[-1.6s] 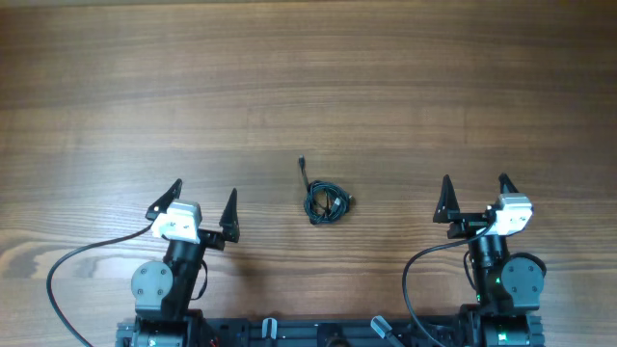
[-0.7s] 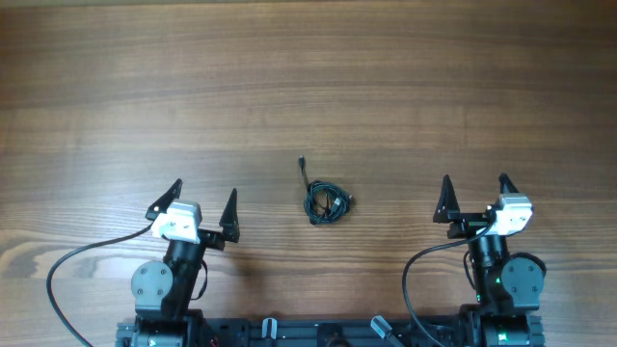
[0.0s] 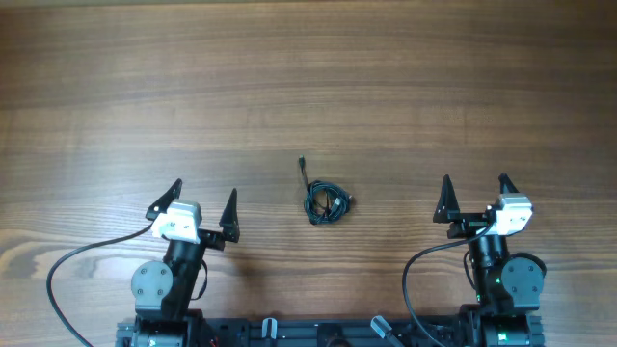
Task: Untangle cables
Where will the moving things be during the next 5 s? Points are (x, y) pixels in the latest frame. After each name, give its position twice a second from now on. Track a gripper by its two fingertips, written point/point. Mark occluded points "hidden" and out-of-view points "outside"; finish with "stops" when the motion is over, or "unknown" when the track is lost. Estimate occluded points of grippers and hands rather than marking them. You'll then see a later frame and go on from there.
black cable bundle: (325, 200) (325, 200) (325, 200) (325, 200) (325, 200) (325, 200) (325, 199) (325, 199) (321, 195) (308, 181) (309, 181)
robot's left gripper: (182, 180)/(233, 190) (185, 179)/(235, 189) (185, 178)/(232, 187) (202, 194)/(243, 200) (195, 176)/(239, 177) (228, 160)/(272, 166) (280, 193)/(322, 199) (300, 222)/(338, 233) (308, 212)/(313, 213) (309, 207)/(309, 207) (307, 209)/(307, 209)

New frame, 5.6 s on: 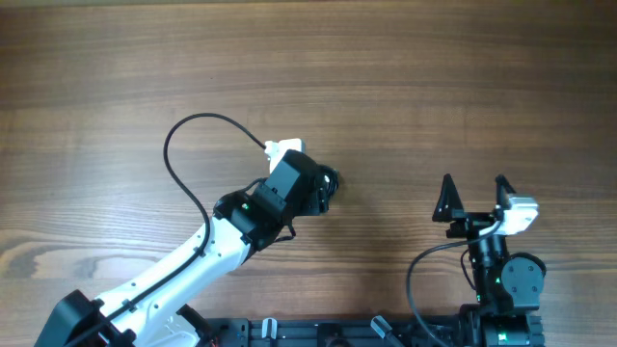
black cable bundle: (318, 183) (319, 184) (314, 171) (313, 167) (319, 172) (320, 166) (314, 162) (306, 163) (298, 174) (280, 174) (275, 172)
robot's left gripper: (293, 186)/(325, 185) (296, 202)/(305, 196) (288, 162)/(289, 162) (306, 166)/(306, 166) (309, 171)/(311, 172) (282, 164)/(307, 158) (306, 156)/(307, 156) (304, 156)/(305, 157) (297, 164)/(297, 165) (272, 161)/(272, 161) (272, 160)/(272, 160)
robot's right gripper: (447, 175)/(496, 176) (421, 173)/(440, 180) (358, 166)/(368, 175) (329, 160)/(341, 160) (330, 172)/(331, 172) (335, 155)/(336, 155) (322, 162)/(323, 162) (323, 175)/(331, 169) (349, 162)/(357, 157) (303, 162)/(318, 154) (288, 154)/(307, 153)

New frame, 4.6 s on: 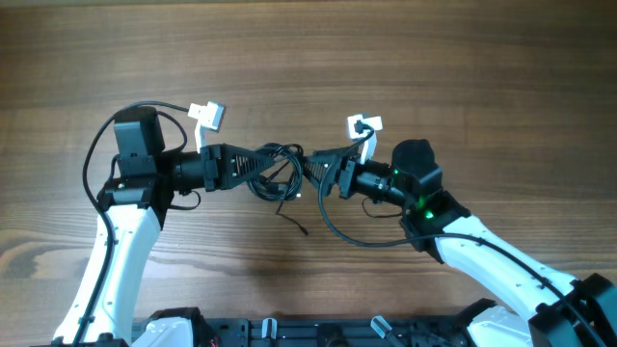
black cable bundle: (277, 174) (274, 171) (294, 180) (289, 165) (288, 167) (293, 172) (303, 179) (294, 171) (299, 175) (300, 176) (302, 182)
robot's left gripper: (272, 161)/(272, 161) (271, 160)/(271, 160) (293, 171)/(293, 171) (286, 155)/(286, 155) (286, 160)/(286, 160) (285, 160)/(285, 160) (298, 166)/(298, 167) stops
robot's right gripper: (297, 161)/(314, 154) (286, 155)/(305, 154) (325, 116)/(351, 126) (312, 167)/(326, 163) (317, 152)/(329, 143) (319, 151)/(329, 146) (320, 145)/(332, 142) (350, 140)/(362, 141) (322, 150)/(333, 144) (322, 160)/(341, 164) (363, 140)/(393, 154)

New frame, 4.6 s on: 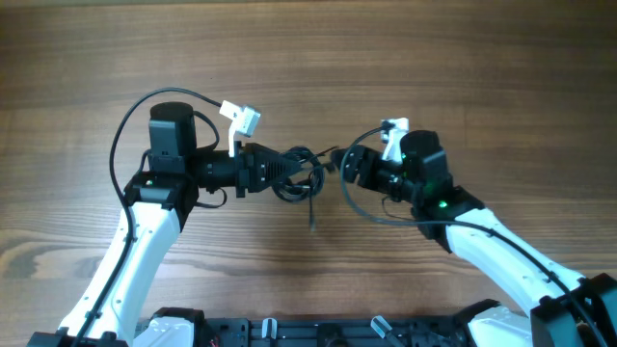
black cable bundle: (300, 175) (303, 184) (306, 192) (309, 200) (317, 171) (314, 161) (310, 151) (302, 145) (300, 151) (302, 157) (304, 162)
robot's left gripper: (299, 166)/(299, 166) (298, 164)/(299, 165) (309, 192)/(309, 192) (312, 194)/(313, 195) (309, 167)/(324, 188) (300, 167)/(326, 160) (313, 160)/(314, 160) (278, 140)/(279, 140) (299, 155)/(299, 155) (296, 153)/(297, 154) (296, 161)/(297, 161)
robot's right gripper: (334, 154)/(355, 161) (355, 149)/(382, 155) (323, 191)/(330, 166) (325, 204)/(327, 195) (331, 171)/(332, 171) (339, 159)/(340, 160) (330, 160)/(330, 160) (324, 176)/(341, 171) (318, 176)/(321, 169) (308, 190)/(308, 190) (307, 163)/(307, 163)

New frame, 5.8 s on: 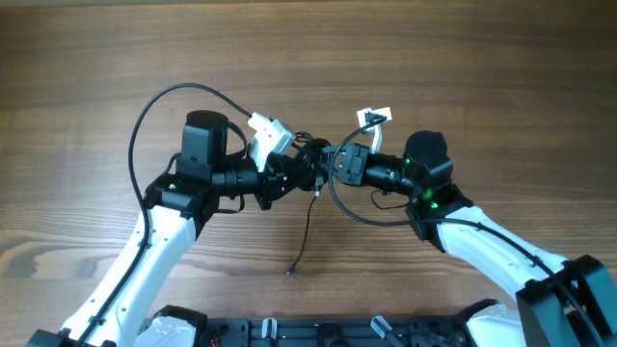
black cable bundle: (310, 169) (308, 167) (304, 174) (309, 190) (311, 199) (309, 197) (305, 198) (307, 198) (312, 188) (331, 174) (340, 155)
robot's left gripper: (313, 173)/(314, 174) (312, 170)/(313, 171) (303, 177)/(303, 178) (320, 192)/(321, 193) (318, 191)/(318, 192) (310, 187)/(311, 188) (309, 187)/(310, 188) (310, 188)/(310, 189) (312, 192)/(313, 193) (322, 206)/(322, 207) (328, 193)/(329, 194)
robot's right gripper: (311, 153)/(312, 153) (321, 153)/(327, 156) (346, 153)/(346, 142) (317, 166)/(318, 154) (317, 182)/(318, 165) (322, 182)/(323, 169) (309, 187)/(311, 171) (308, 192)/(310, 180) (311, 162)/(311, 162) (370, 109)/(370, 109) (419, 128)/(422, 136)

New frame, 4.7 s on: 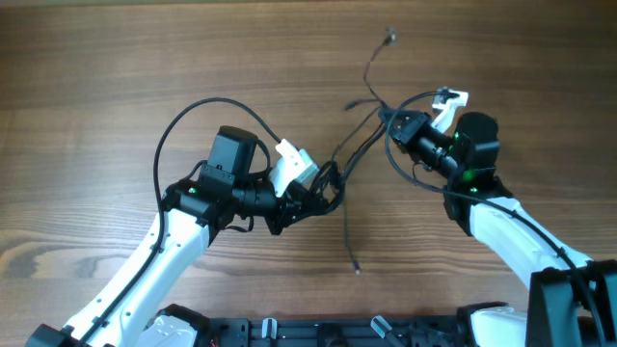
black cable bundle: (341, 169) (339, 145) (345, 138) (364, 160) (381, 174) (383, 164) (371, 150) (369, 153) (373, 168) (372, 175) (365, 172)
robot's left gripper: (323, 206)/(323, 207) (334, 175)/(335, 176) (336, 158)/(337, 159) (342, 168)/(343, 169) (357, 190)/(358, 191) (352, 202)/(352, 203) (327, 173)/(328, 174) (336, 133)/(337, 134) (355, 156)/(356, 157) (357, 166)/(358, 168) (350, 157)/(350, 157)
robot's right gripper: (383, 112)/(383, 112) (432, 126)/(441, 150) (395, 135)/(408, 133) (359, 138)/(363, 134) (358, 134)/(358, 134) (458, 103)/(458, 103) (492, 119)/(492, 120) (488, 111)/(479, 132) (397, 155)/(398, 138) (374, 157)/(373, 142) (374, 166)/(372, 142)

